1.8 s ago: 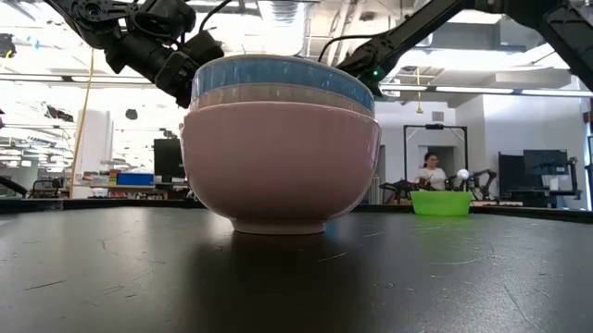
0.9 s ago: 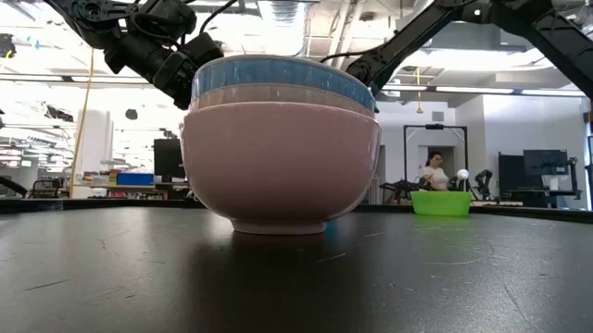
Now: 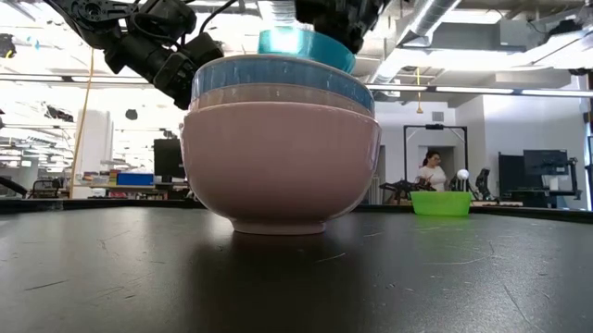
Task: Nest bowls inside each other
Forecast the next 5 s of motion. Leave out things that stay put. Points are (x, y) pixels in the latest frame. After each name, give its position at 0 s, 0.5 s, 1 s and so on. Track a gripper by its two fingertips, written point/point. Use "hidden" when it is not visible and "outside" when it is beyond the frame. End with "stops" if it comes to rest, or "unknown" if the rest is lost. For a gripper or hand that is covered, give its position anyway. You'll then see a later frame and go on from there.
teal bowl: (305, 54) (288, 69) hidden hidden hidden hidden hidden hidden hidden hidden hidden
green bowl: (441, 203) (441, 203) (441, 203) (441, 203) (436, 195) (426, 182) (417, 168) (373, 89) (309, 47) (292, 46) hidden
right gripper: (332, 64)/(338, 68) (315, 80)/(322, 84) (307, 89)/(325, 94) (339, 89)/(360, 93) (376, 102)/(392, 105) (397, 128)/(408, 131) (418, 154)/(425, 156) (391, 97)/(397, 101) (334, 63)/(342, 68) (320, 65)/(327, 70) (312, 78)/(324, 82)

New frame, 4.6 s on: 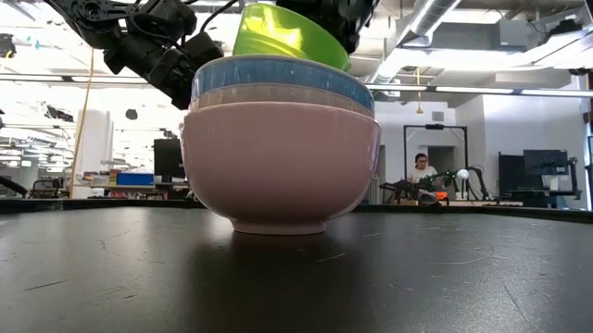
left gripper: (229, 119)/(233, 114) (229, 119)/(233, 114) (229, 119)/(233, 114) (229, 119)/(233, 114) (229, 119)/(233, 114) (230, 114)/(233, 109) (234, 88)/(237, 83) (224, 75)/(226, 70) (203, 69)/(204, 64) (192, 99)/(192, 93) (178, 104)/(177, 97)
right gripper: (319, 67)/(326, 71) (310, 80)/(323, 85) (304, 85)/(323, 89) (304, 62)/(329, 63) (299, 78)/(310, 81) (309, 83)/(317, 85) (332, 28)/(339, 30) (367, 28)/(372, 31) (409, 65)/(412, 70) (435, 78)/(436, 83) (443, 91)/(445, 96)

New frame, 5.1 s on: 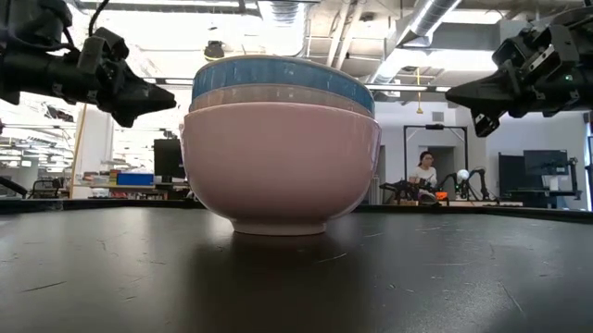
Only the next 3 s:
left gripper: (175, 105)/(174, 97) (168, 96)/(167, 88) (163, 126)/(164, 120) (158, 140)/(160, 132) stops
right gripper: (445, 93)/(447, 99) (447, 108)/(449, 114) (453, 131)/(455, 137) (456, 138)/(458, 143) stops

